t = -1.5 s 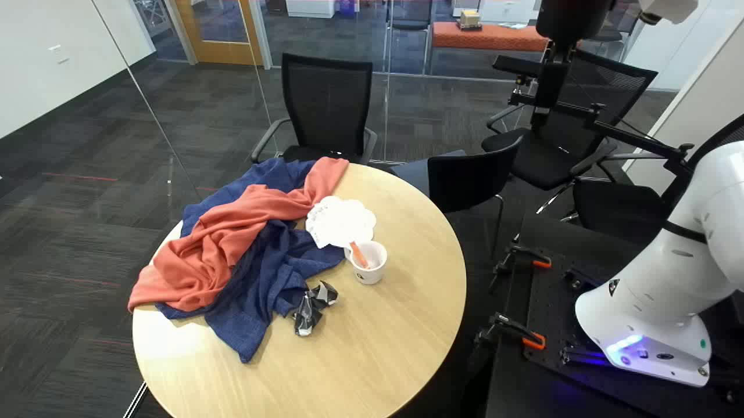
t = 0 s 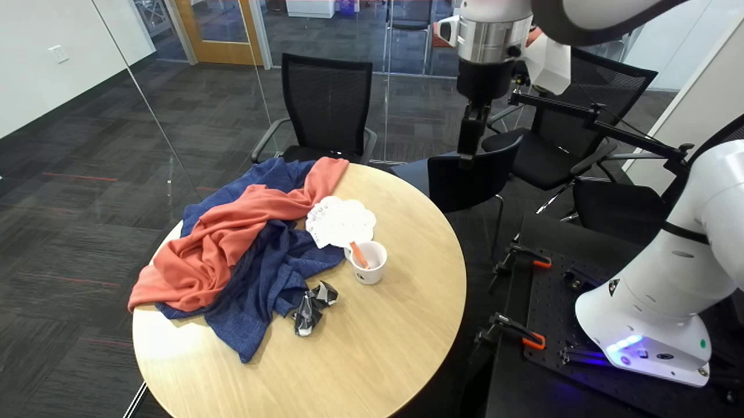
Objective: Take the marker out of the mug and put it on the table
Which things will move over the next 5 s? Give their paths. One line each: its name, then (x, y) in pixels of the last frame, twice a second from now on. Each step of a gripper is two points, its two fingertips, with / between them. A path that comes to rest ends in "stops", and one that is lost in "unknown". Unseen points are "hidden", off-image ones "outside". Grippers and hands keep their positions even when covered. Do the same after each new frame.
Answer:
gripper: (473, 136)/(464, 165) (442, 176)/(433, 205) (422, 202)/(411, 232) (421, 201)/(409, 231) (396, 210)/(380, 237) (384, 220)/(365, 243) (379, 224)/(359, 244) (372, 228)/(351, 248) (369, 227)/(347, 247) (362, 236)/(349, 248) (358, 239)/(354, 243)

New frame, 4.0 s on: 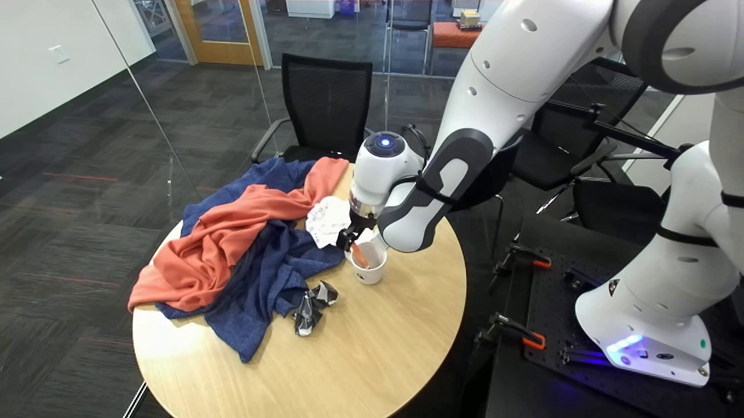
orange marker: (360, 258) (362, 256) (364, 255) (367, 240) (370, 216) (393, 204) (413, 214) (418, 235) (416, 246) stops
gripper: (369, 227)/(347, 247) (362, 236)/(349, 248) (358, 239)/(354, 243) (355, 228)/(350, 232) (365, 198)/(359, 201) (389, 184)/(383, 186) (409, 194)/(403, 196) (415, 217)/(409, 219) (413, 230)/(408, 232) (411, 231)/(403, 234) (407, 221)/(384, 229)

